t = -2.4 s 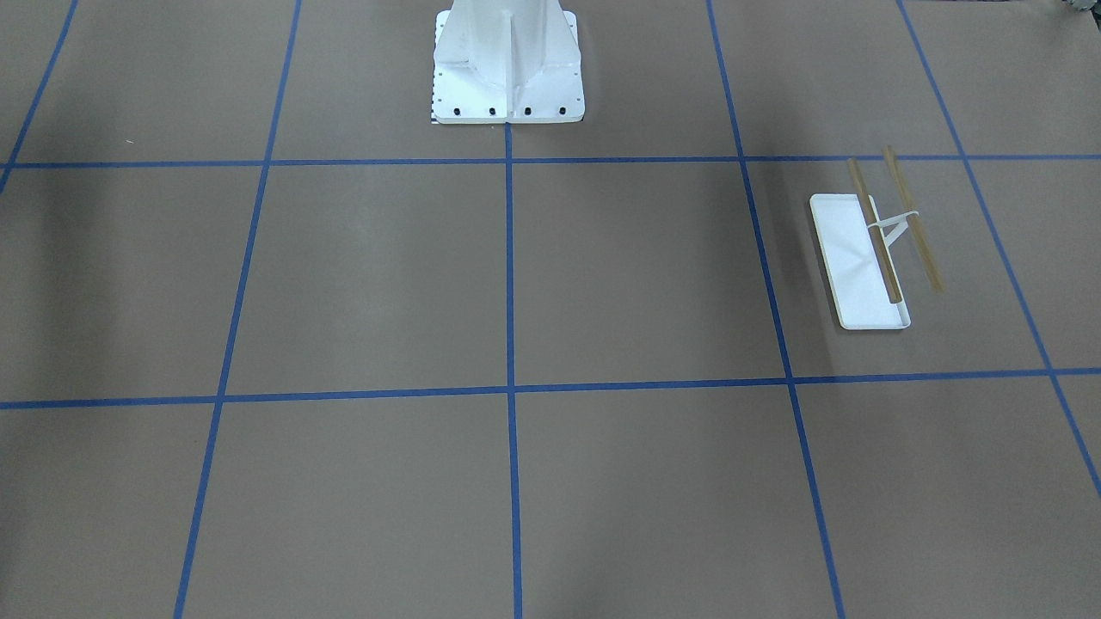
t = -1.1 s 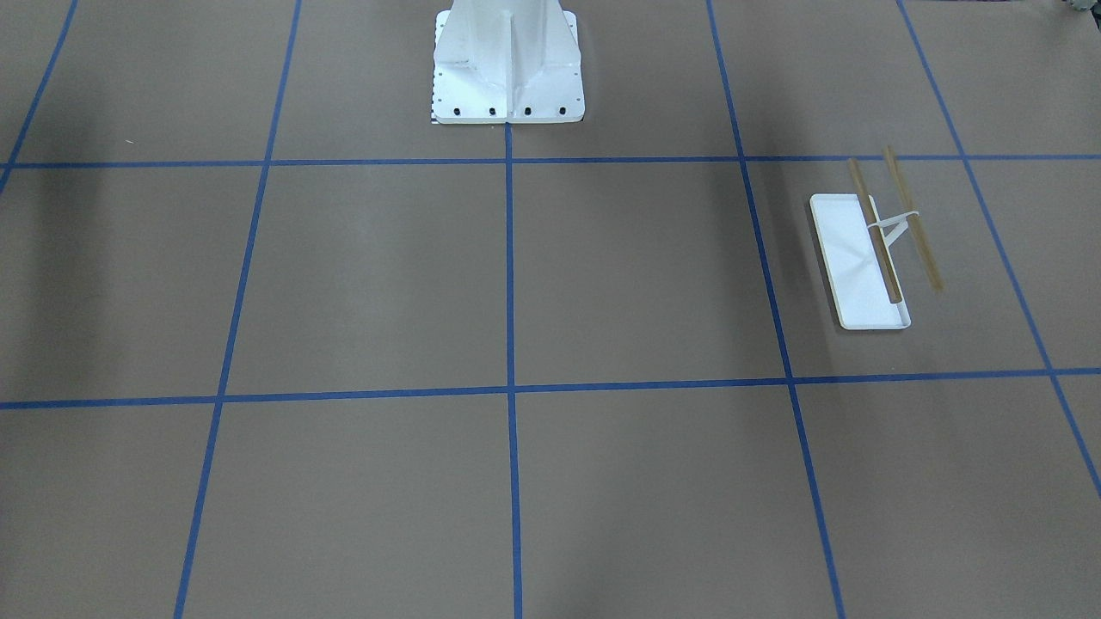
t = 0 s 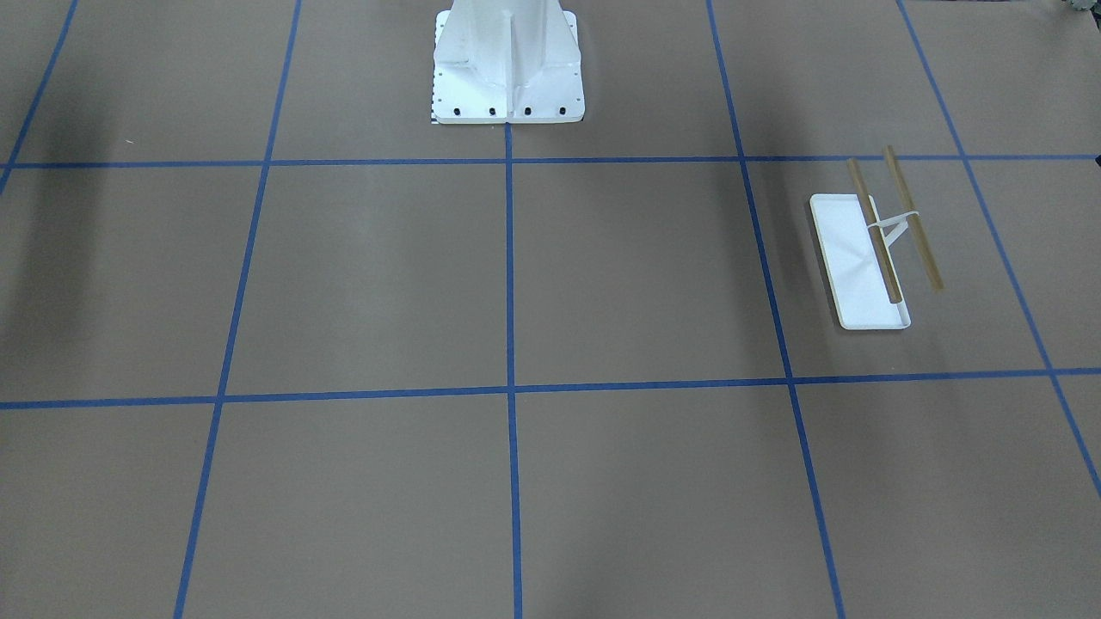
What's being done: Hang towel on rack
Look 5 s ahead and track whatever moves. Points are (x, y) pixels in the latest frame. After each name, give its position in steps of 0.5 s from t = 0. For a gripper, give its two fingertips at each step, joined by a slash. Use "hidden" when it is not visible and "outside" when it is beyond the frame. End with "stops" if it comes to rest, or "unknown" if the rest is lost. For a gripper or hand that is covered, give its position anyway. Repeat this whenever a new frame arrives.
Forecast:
robot's left gripper: outside/(1099, 168) outside/(1099, 169) outside/(1099, 169) outside/(1099, 169) outside outside outside outside outside/(1098, 177) outside/(1067, 212) (1010, 250)/(970, 253)

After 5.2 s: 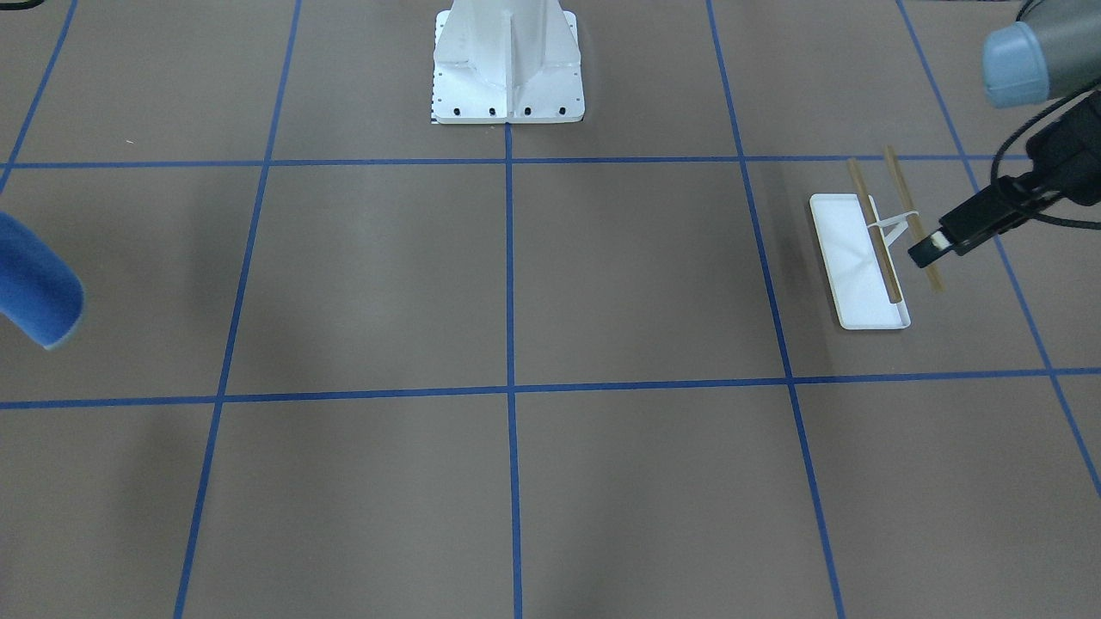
blue towel: (21, 272) (144, 278) (267, 284) (357, 275) (431, 261) (438, 240) (448, 218) (453, 209) (458, 201) (470, 197) (567, 229)
robot's left gripper: (955, 251)/(918, 260) (765, 235)/(736, 269) (643, 204)/(628, 250) (546, 171)/(533, 219) (536, 180)/(524, 227) (546, 206)/(539, 254) (533, 215)/(528, 266) (509, 198)/(503, 250) (491, 194)/(484, 232) (487, 215)/(487, 216) (547, 260)/(546, 260)
robot's right gripper: outside (44, 217)/(41, 217) (194, 239)/(192, 239) (309, 255)/(306, 255) (391, 229)/(388, 229) (410, 202)/(408, 203) (424, 180)/(422, 180) (439, 171)/(436, 171) (447, 168)/(444, 168) (437, 166)/(433, 167) (410, 173)/(347, 184)

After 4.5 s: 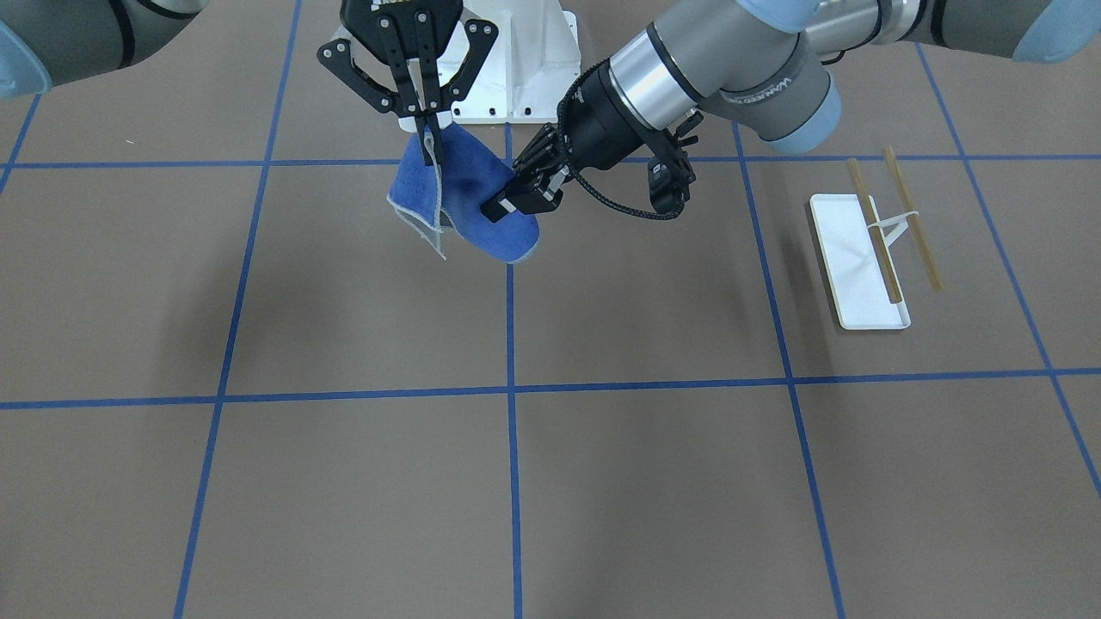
blue towel: (463, 194) (560, 226) (657, 259) (748, 257) (832, 220) (884, 199) (911, 194) (929, 193) (926, 196) (917, 202) (903, 208)
robot's left gripper: (487, 214)/(486, 215) (541, 255)/(540, 256) (640, 280)/(640, 280) (749, 257)/(748, 257) (835, 218)/(834, 217) (917, 207)/(916, 207) (971, 211)/(970, 211) (974, 217)/(973, 216) (984, 228)/(975, 224) (1018, 230)/(989, 222) (1055, 237)/(1022, 232)
robot's right gripper: (438, 165)/(435, 166) (411, 173)/(352, 183) (403, 170)/(302, 187) (371, 196)/(269, 208) (341, 214)/(240, 222) (339, 216)/(239, 223) (342, 218)/(243, 225) (343, 219)/(243, 225) (343, 219)/(243, 226) (341, 219)/(242, 226) (326, 220)/(226, 226)

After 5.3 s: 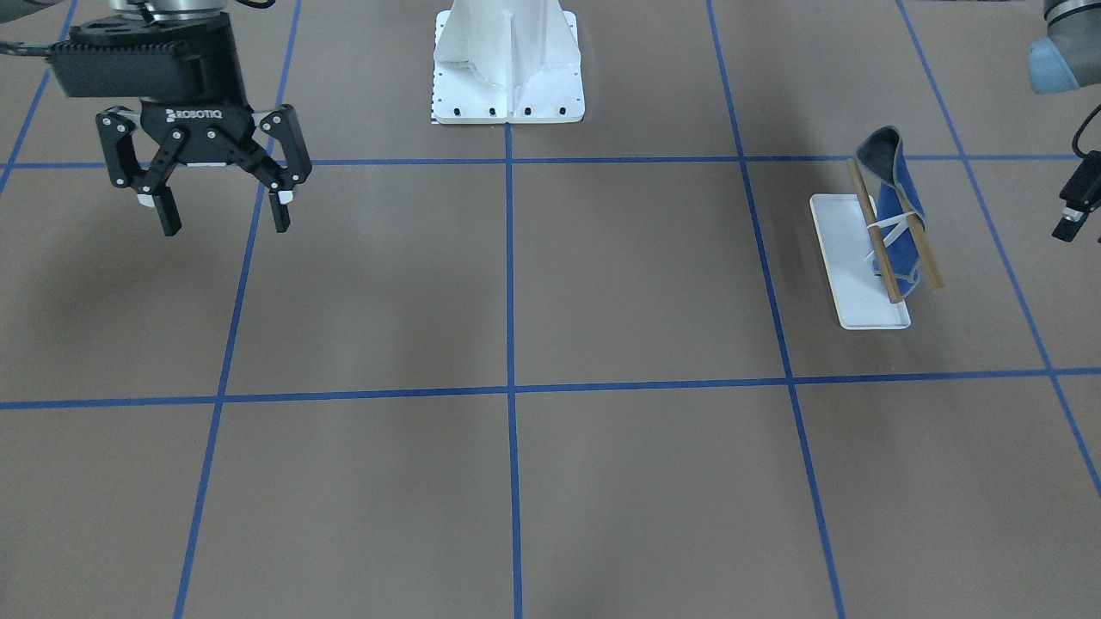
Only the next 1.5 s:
robot's left gripper: outside/(1061, 242) outside outside outside
robot's right gripper: (280, 232)/(179, 235) (142, 252)/(37, 251) outside outside

